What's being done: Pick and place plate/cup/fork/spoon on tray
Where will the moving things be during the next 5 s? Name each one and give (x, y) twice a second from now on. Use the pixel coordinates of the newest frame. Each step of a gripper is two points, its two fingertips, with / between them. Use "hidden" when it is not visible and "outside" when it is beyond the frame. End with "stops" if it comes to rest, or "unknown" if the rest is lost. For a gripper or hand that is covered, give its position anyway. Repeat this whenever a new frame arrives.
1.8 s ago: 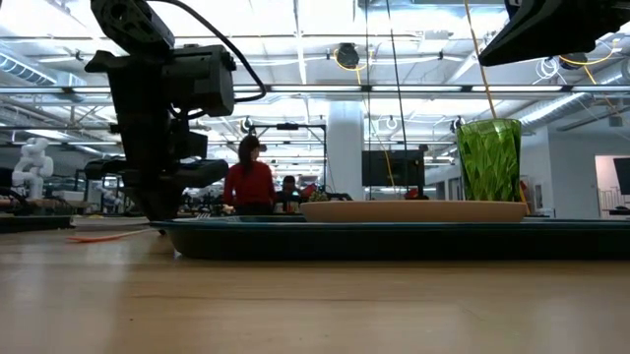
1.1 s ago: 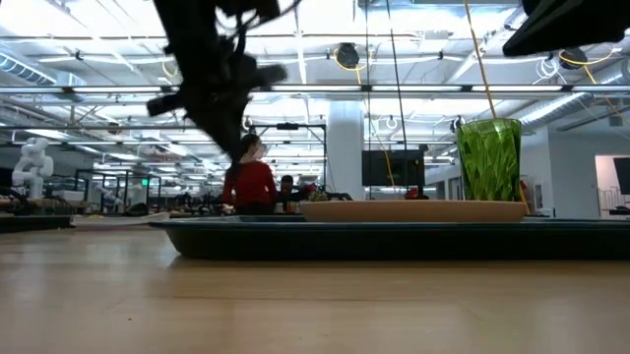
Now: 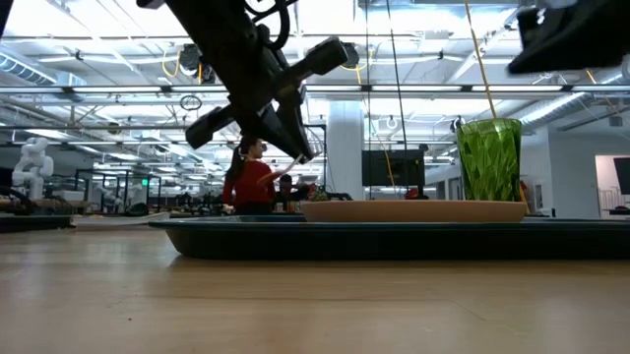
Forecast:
orange-handled fork: (288, 166) (290, 170) (289, 172) (288, 172) (288, 171) (290, 170) (294, 168) (296, 214) (301, 221) (305, 222) (306, 222)
peach plate: (413, 212) (413, 212) (422, 207) (430, 211) (433, 212) (442, 212) (457, 212) stops
robot's left gripper: (308, 159)/(309, 159) (307, 162)/(308, 162) (306, 162)/(308, 161) (305, 162)/(306, 162) (305, 162)/(306, 162) (311, 159)/(312, 158) (309, 159)/(311, 158) (308, 209)/(310, 208) (310, 221)/(313, 220) (302, 222)/(312, 218) (283, 226)/(298, 223)
robot's right gripper: (510, 64)/(510, 64) (494, 172)/(494, 172) (498, 209)/(498, 209) (514, 204)/(514, 204) (512, 175)/(512, 175) (532, 204)/(532, 204) (517, 162)/(517, 162) (512, 135)/(512, 135) (512, 135)/(512, 135) (512, 135)/(512, 135) (503, 130)/(503, 130)

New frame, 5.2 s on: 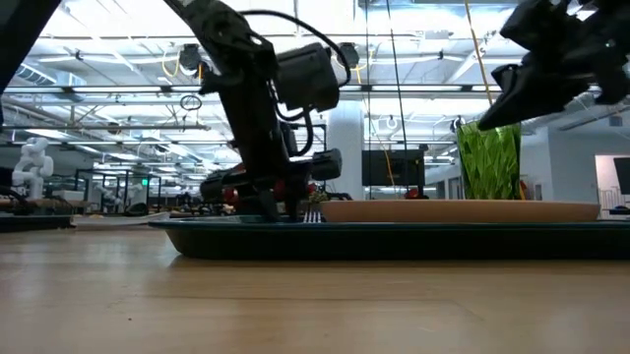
yellow-handled spoon: hidden hidden hidden hidden hidden hidden hidden hidden (384, 198) (369, 140) (337, 78)
robot's left gripper: (283, 227)/(296, 226) (294, 149)/(304, 148) (268, 98)/(275, 98) (229, 134)/(235, 135) (233, 134)/(239, 134) (233, 134)/(239, 134) (234, 133)/(240, 134) (235, 133)/(241, 134) (235, 133)/(241, 134) (254, 121)/(260, 120) (284, 85)/(289, 84)
robot's right gripper: (482, 121)/(482, 121) (430, 76)/(430, 76) (357, 107)/(359, 106) (371, 183)/(374, 181) (384, 215)/(385, 214) (383, 219)/(384, 217) (388, 223)/(388, 222) (385, 217)/(385, 217) (380, 198)/(380, 198) (355, 130)/(355, 130) (323, 64)/(323, 64)

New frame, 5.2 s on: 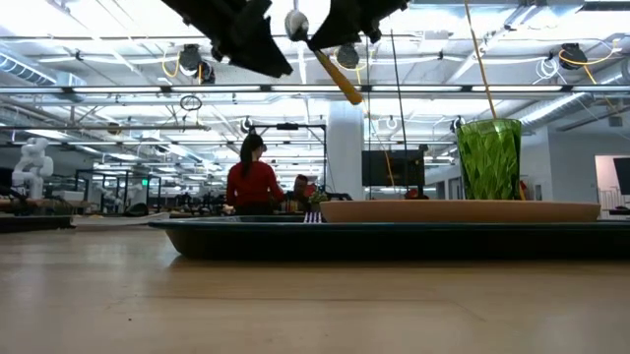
yellow-handled spoon: (323, 58) (341, 48) (355, 40) (359, 33) (359, 31) (338, 27) (317, 26) (317, 27) (317, 33) (323, 30) (329, 9)
robot's left gripper: (282, 74)/(291, 72) (306, 76)/(324, 73) (349, 61)/(373, 53) (350, 71)/(374, 62) (365, 69)/(377, 64) (353, 71)/(356, 70) (320, 74)/(321, 74) (321, 75)/(323, 75) (318, 80)/(321, 80) (307, 58)/(315, 55) (319, 18)/outside
robot's right gripper: (314, 47)/(314, 47) (325, 29)/(325, 29) outside outside outside outside (342, 6)/(350, 22) (316, 8)/(328, 27) (312, 30)/(316, 35) (312, 27)/(314, 30) outside

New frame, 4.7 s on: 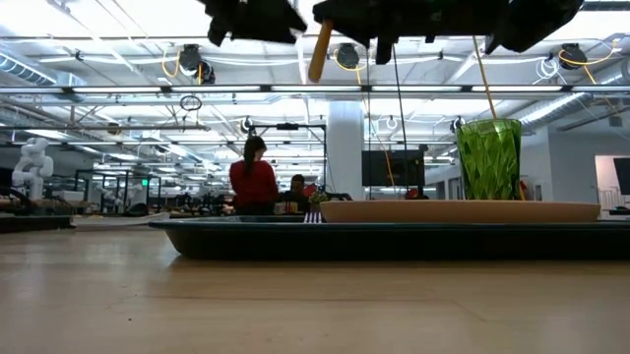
yellow-handled spoon: (326, 29) (332, 6) (338, 2) (341, 3) (334, 4) (304, 9) (272, 29) (261, 71) (257, 122) (259, 165) (268, 206)
robot's left gripper: (298, 44)/(308, 34) outside (367, 15)/outside (368, 3)/outside (361, 1)/outside (326, 15)/(328, 4) (282, 50)/(288, 39) (272, 136)/(281, 126) (273, 154)/(283, 148) (261, 204)/(272, 200) (261, 243)/(274, 239)
robot's right gripper: (318, 10)/(319, 14) outside outside outside outside outside/(378, 16) (423, 36)/(418, 45) (443, 40)/(433, 50) (473, 43)/(452, 54) (473, 41)/(451, 46) (473, 42)/(451, 43)

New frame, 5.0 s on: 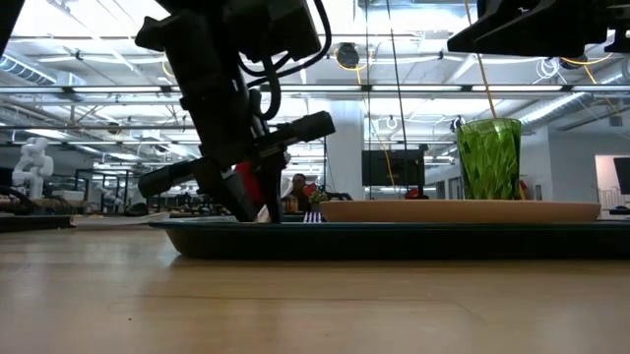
yellow-handled spoon: (268, 206) (276, 223) (260, 224) (260, 224) (260, 224) (260, 224) (260, 224) (259, 224) (258, 224) stops
peach plate: (460, 212) (454, 212) (423, 212) stops
dark teal tray: (402, 239) (397, 239) (372, 238) stops
green textured cup: (490, 169) (488, 169) (475, 168) stops
robot's left gripper: (261, 243)/(274, 239) (247, 248)/(269, 243) (221, 226)/(243, 222) (256, 180)/(274, 176) (274, 212)/(291, 210) (278, 222)/(283, 221) (264, 230)/(265, 229) (260, 225)/(261, 225) (279, 214)/(280, 214) (253, 223)/(255, 223) (254, 210)/(255, 210)
robot's right gripper: (473, 42)/(451, 43) (472, 39)/(450, 40) (472, 38)/(450, 40) (472, 41)/(449, 42) (456, 48)/(439, 48) (457, 51)/(439, 51) (457, 53)/(440, 52) (457, 51)/(439, 51) stops

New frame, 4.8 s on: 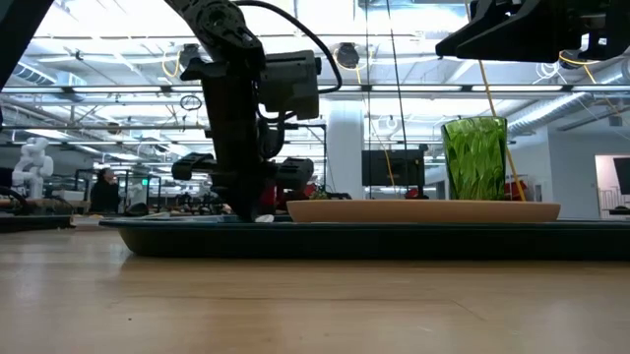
robot's left gripper: (250, 223)/(252, 223) (304, 183)/(305, 182) (313, 194)/(315, 194) (319, 208)/(320, 208) (307, 213)/(308, 213) (294, 213)/(295, 213) (322, 193)/(323, 193) (312, 213)/(314, 213) (291, 220)/(293, 220) (282, 191)/(284, 191) (280, 194)/(282, 194)

